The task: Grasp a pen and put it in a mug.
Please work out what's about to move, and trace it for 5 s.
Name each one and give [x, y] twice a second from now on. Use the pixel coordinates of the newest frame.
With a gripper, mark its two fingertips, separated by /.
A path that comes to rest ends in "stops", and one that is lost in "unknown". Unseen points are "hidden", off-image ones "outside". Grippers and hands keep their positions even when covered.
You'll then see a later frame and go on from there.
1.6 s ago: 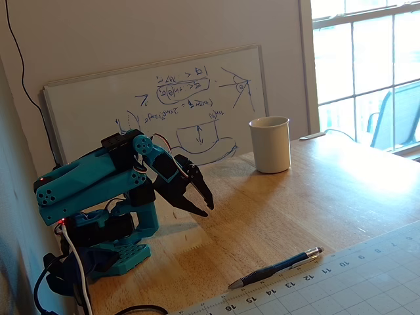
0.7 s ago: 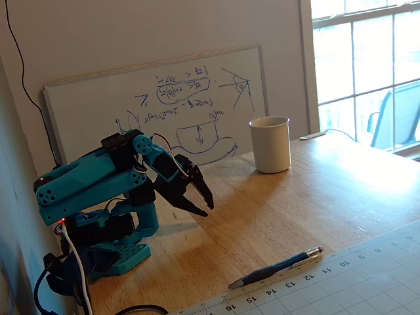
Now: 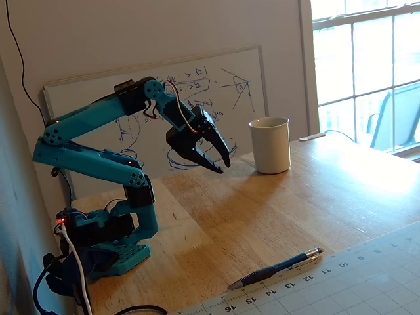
blue and silver pen: [276, 268] [276, 268] [276, 268] [276, 268] [276, 268] [276, 268] [274, 267] [271, 264] [272, 260] [283, 231] [310, 153]
gripper: [224, 173]/[228, 170] [250, 165]/[253, 164] [260, 199]/[264, 200] [264, 230]/[282, 243] [265, 252]/[281, 270] [272, 262]/[288, 281] [275, 263]/[281, 270] [274, 262]/[278, 267] [274, 262]/[277, 265] [285, 240]/[288, 241] [319, 136]/[322, 136]

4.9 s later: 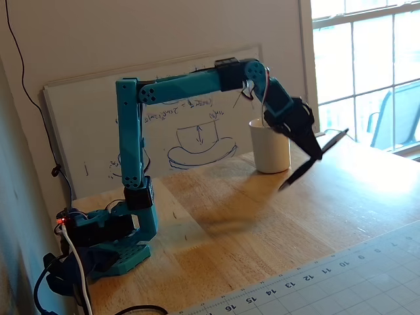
blue and silver pen: [314, 159] [293, 128] [272, 96] [251, 65] [258, 94] [265, 123] [268, 135] stops
gripper: [317, 161]/[320, 162] [293, 53]/[296, 53] [254, 57]/[257, 57] [253, 62]/[256, 62] [261, 92]/[264, 92] [263, 110]/[267, 110] [258, 84]/[277, 83] [258, 79]/[268, 79] [245, 117]/[253, 110] [219, 178]/[229, 170] [215, 200]/[220, 194]

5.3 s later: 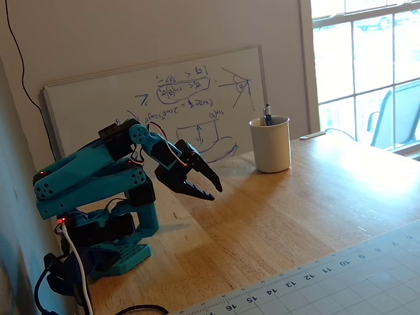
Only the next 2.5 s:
gripper: [215, 199]/[220, 194] [211, 215]/[216, 210] [207, 217]/[212, 212] [206, 217]/[209, 214] stops

